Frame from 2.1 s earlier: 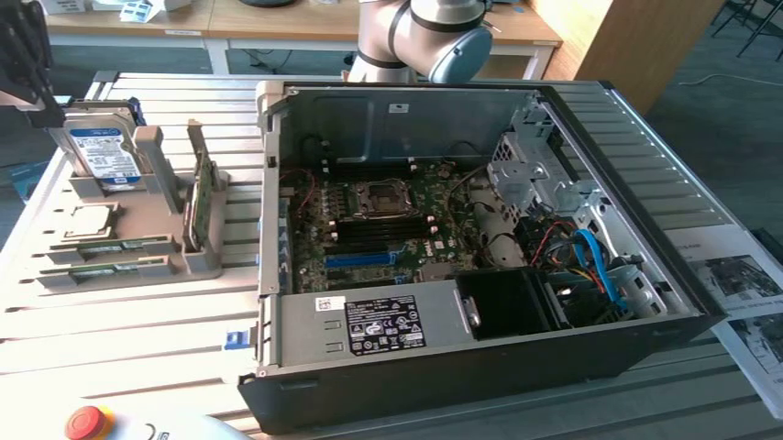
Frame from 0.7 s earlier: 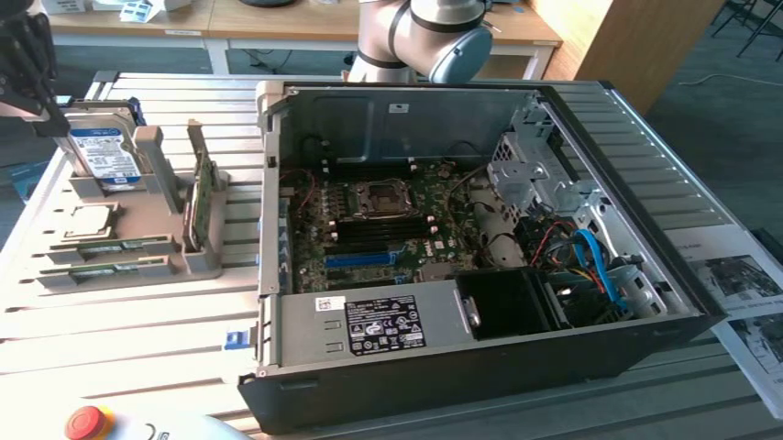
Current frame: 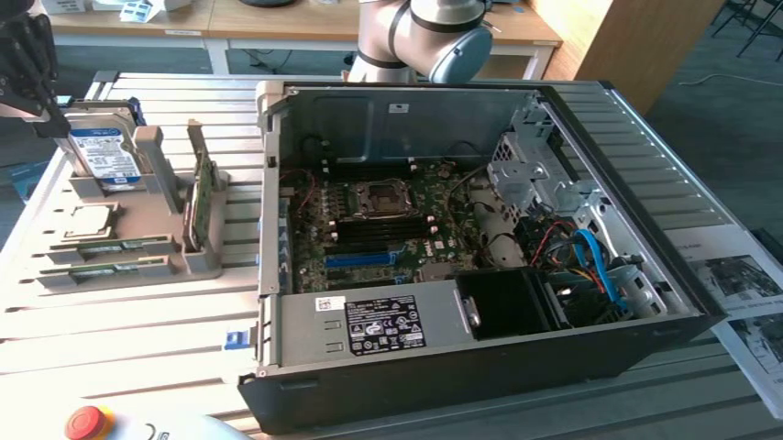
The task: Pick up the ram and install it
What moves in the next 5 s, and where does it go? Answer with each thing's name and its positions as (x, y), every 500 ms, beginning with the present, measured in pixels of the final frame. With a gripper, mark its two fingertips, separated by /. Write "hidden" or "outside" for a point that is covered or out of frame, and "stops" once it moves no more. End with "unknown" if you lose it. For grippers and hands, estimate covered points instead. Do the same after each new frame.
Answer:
gripper: (61, 137)/(61, 137) (61, 137)/(61, 137) (61, 136)/(60, 138) (63, 133)/(59, 142) (63, 133)/(59, 142) (63, 133)/(59, 142) (64, 134)/(60, 143) (67, 141)/(63, 150) (71, 147)/(67, 157) (75, 154)/(71, 163) (78, 160)/(75, 169)

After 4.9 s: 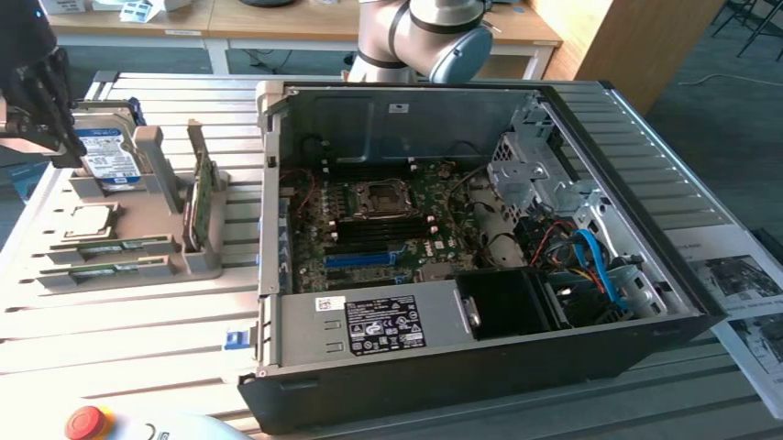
gripper: (78, 159)/(74, 168) (81, 165)/(78, 174) (84, 171)/(81, 180) (88, 177)/(85, 186) (91, 183)/(88, 192) (95, 188)/(92, 197) (98, 193)/(95, 202) (101, 199)/(98, 208) (103, 202)/(100, 211) stops

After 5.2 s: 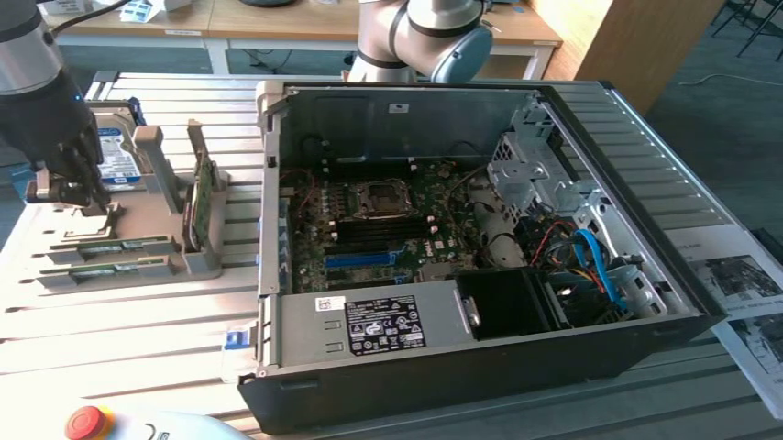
gripper: (101, 206)/(99, 215) (100, 210)/(97, 219) (98, 215)/(95, 224) (96, 219)/(93, 228) (95, 222)/(92, 232) (94, 224)/(91, 233) (95, 225)/(92, 234) (100, 226)/(97, 236) (104, 227)/(101, 236) stops

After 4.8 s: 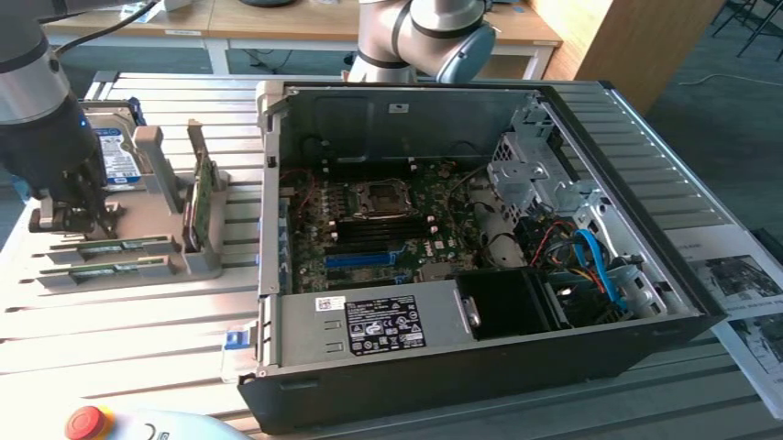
gripper: (105, 229)/(103, 239) (108, 234)/(106, 244) (111, 239)/(109, 248) (114, 243)/(111, 252) (116, 246)/(114, 256) (118, 249)/(115, 259) (118, 249)/(115, 259) (118, 249)/(116, 259) (118, 250)/(116, 260) stops

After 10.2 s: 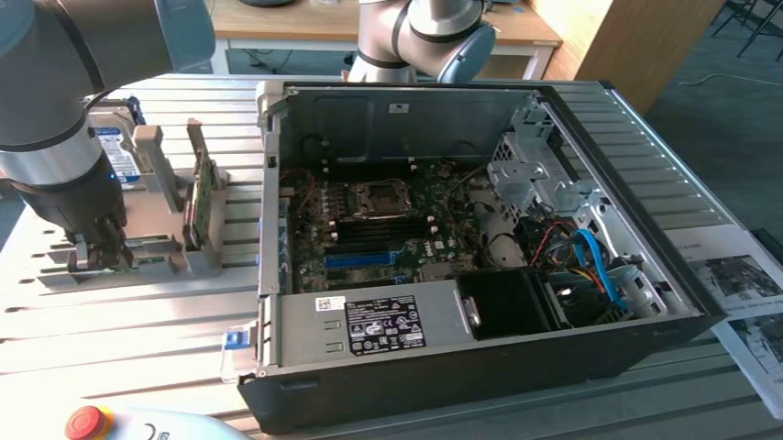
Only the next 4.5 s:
green RAM stick: (102, 269) (102, 269) (101, 268) (100, 268) (98, 265) (96, 263) (94, 260) (91, 258) (88, 255) (85, 251)
gripper: (124, 264)/(124, 265) (124, 264)/(124, 265) (124, 264)/(124, 265) (123, 264)/(123, 265) (122, 262)/(122, 263) (121, 260)/(121, 261) (119, 257)/(119, 258) (118, 254)/(117, 256) (116, 251)/(115, 253) (113, 247)/(113, 248)

